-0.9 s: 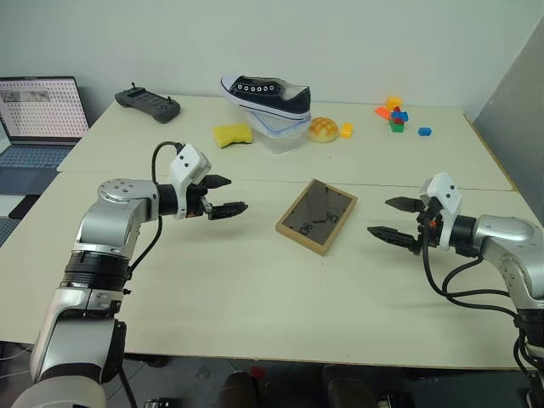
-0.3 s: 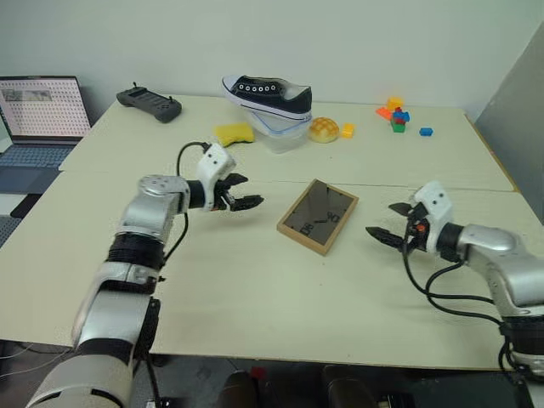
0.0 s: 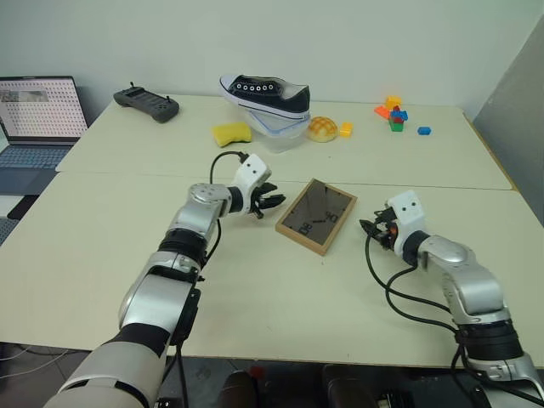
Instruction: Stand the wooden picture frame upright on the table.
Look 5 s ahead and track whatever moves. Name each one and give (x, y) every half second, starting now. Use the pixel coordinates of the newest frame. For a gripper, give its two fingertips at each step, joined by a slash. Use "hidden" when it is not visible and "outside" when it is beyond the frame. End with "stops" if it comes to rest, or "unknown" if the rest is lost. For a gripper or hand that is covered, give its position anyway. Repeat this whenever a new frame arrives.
wooden picture frame: (317, 216) (317, 216) (309, 235) (308, 242) (307, 249) (304, 257) (293, 256) (283, 255) (279, 240) (282, 208) (285, 183)
left gripper: (277, 187)/(286, 198) (288, 203)/(292, 206) (278, 235)/(280, 237) (277, 240)/(278, 242) (275, 245)/(276, 248) (273, 253)/(275, 255) (276, 265)/(280, 263) (279, 277)/(285, 272) (282, 270)/(289, 266) (281, 244)/(287, 241) (282, 225)/(288, 222)
right gripper: (374, 212)/(360, 221) (347, 220)/(343, 223) (337, 247)/(332, 253) (337, 245)/(333, 250) (337, 243)/(334, 247) (333, 245)/(331, 248) (323, 252)/(321, 255) (313, 259)/(312, 262) (311, 244)/(307, 249) (314, 199)/(304, 209) (302, 167)/(289, 179)

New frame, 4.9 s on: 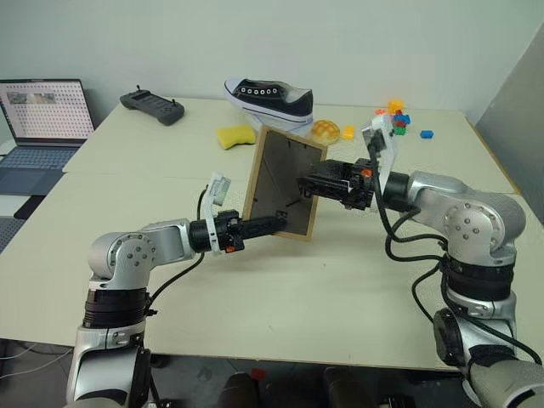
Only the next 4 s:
wooden picture frame: (285, 183) (285, 183) (289, 194) (297, 206) (302, 210) (306, 202) (316, 163) (312, 186) (310, 200)
left gripper: (281, 224)/(287, 222) (283, 227)/(289, 224) (285, 235)/(291, 232) (290, 245)/(297, 241) (295, 249)/(303, 245) (287, 231)/(293, 226) (266, 217)/(274, 216) (247, 208)/(266, 219) (235, 202)/(261, 221)
right gripper: (311, 167)/(297, 180) (264, 168)/(259, 172) (336, 163)/(324, 190) (355, 158)/(346, 198) (327, 170)/(327, 196) (327, 180)/(328, 196) (332, 170)/(322, 182) (325, 204)/(315, 218) (333, 225)/(320, 243)

